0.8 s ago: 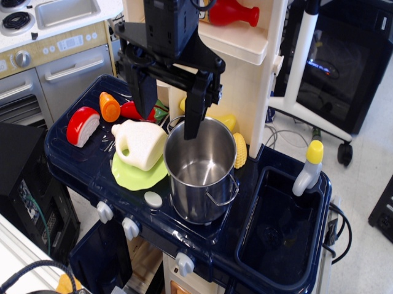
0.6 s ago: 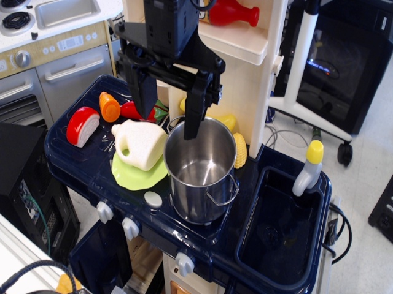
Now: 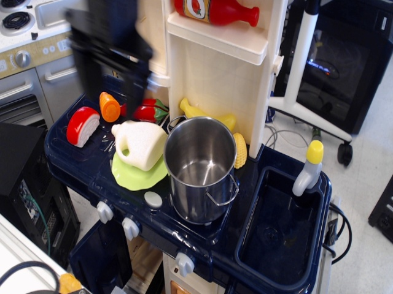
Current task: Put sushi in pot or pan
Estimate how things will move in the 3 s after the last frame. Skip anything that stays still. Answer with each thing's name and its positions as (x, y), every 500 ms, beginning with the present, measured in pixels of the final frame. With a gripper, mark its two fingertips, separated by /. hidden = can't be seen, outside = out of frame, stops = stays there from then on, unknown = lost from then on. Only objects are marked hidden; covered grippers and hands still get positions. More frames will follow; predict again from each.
red and white toy sushi: (83, 126) (83, 126) (83, 126) (83, 121) (82, 113) (80, 100) (77, 88)
black robot gripper: (94, 101)/(131, 118) (55, 101)/(82, 120) (52, 115)/(72, 135) (61, 121)/(77, 137) (67, 119)/(80, 132) (66, 105)/(80, 118) (66, 91)/(79, 104)

